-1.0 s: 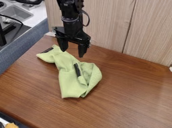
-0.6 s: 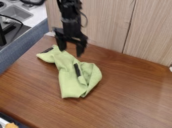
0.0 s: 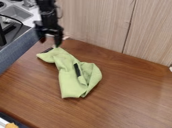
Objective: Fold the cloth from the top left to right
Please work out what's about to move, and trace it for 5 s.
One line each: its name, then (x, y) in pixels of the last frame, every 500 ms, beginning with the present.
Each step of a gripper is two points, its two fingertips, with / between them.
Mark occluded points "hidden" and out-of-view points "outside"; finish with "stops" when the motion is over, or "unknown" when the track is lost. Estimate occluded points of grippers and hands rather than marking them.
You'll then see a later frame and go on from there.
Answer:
light green cloth: (73, 73) (73, 73) (72, 72) (71, 71) (71, 70) (74, 74) (77, 78) (80, 81) (80, 81) (77, 80) (76, 80)
black robot gripper: (42, 42)/(57, 47) (34, 48)/(48, 51) (35, 48)/(45, 50) (36, 48)/(42, 50) (37, 49)/(40, 49) (52, 66)/(54, 66) (67, 82)/(69, 84) (79, 96)/(81, 97) (78, 96)/(81, 99) (73, 90)/(83, 101) (67, 81)/(81, 95)

